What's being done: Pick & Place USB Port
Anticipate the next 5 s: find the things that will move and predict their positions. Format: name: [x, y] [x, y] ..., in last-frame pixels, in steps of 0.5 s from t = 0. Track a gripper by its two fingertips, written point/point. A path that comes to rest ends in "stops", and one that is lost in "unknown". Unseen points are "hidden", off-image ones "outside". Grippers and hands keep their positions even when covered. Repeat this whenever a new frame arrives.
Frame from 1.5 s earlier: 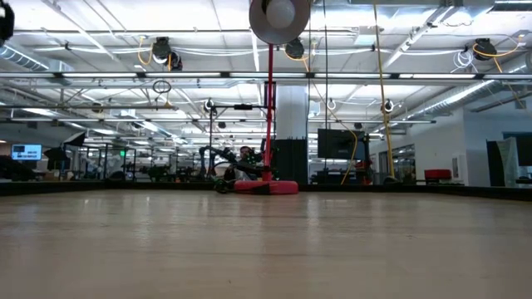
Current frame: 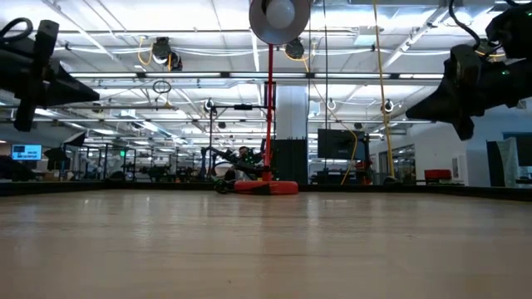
robot's left gripper: [101, 92]/[101, 92] [100, 96]/[101, 96] [100, 97]/[101, 95] [100, 97]/[101, 95] [102, 106]/[103, 103] [97, 127]/[99, 125] [105, 139]/[107, 138] [132, 150]/[131, 149] [138, 159]/[138, 159] [140, 155]/[141, 155] [141, 154]/[142, 154]
robot's right gripper: [405, 125]/[405, 125] [405, 128]/[405, 128] [397, 90]/[397, 90] stops

